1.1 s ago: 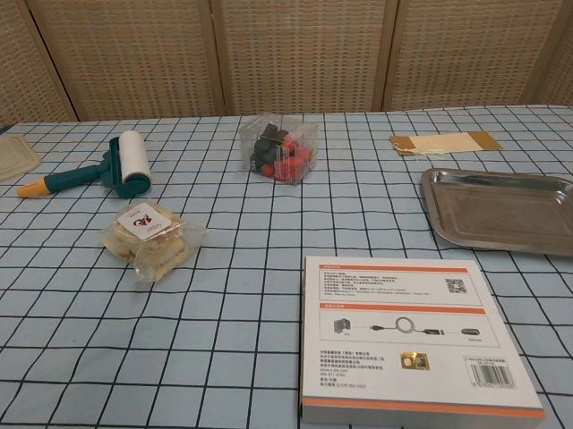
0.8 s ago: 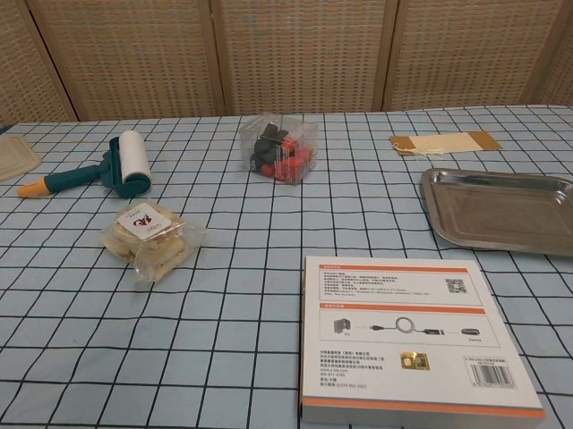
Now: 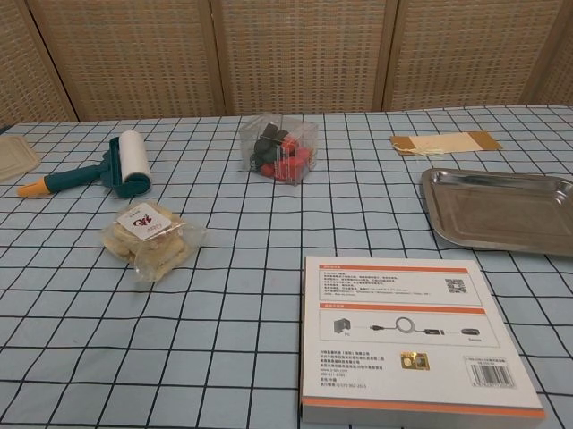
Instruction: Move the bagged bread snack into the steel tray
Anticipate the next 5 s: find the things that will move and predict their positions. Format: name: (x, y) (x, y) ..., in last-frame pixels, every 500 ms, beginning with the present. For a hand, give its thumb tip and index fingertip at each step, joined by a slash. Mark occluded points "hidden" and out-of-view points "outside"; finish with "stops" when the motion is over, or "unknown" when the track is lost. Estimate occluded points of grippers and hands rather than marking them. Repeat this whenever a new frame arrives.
bagged bread snack: (151, 240) (151, 240) (151, 240) (149, 239) (194, 199) (280, 187) (353, 205) (366, 210) stops
left robot hand: outside (0, 231)/(40, 148) (90, 267)/(150, 191) (125, 250)/(161, 206) (180, 209)/(204, 168) (270, 194)/(290, 157) (340, 214)/(375, 151) (307, 198)/(347, 121) (59, 185)/(89, 94) outside outside
right robot hand: outside outside outside outside outside outside outside outside outside (570, 216)/(527, 97) (422, 221)/(386, 125)

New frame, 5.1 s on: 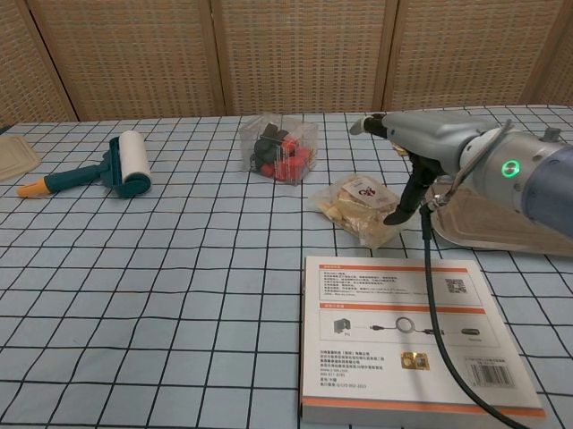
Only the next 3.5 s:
bagged bread snack: (366, 210) (366, 210) (366, 213) (411, 174) (467, 125) (516, 174) (514, 200) (514, 200)
right robot hand: (385, 223)/(351, 132) (389, 240)/(355, 163) (378, 247)/(355, 178) (423, 208)/(402, 139) (482, 156)/(462, 87) (533, 204)/(509, 141) (544, 206)/(522, 126) outside

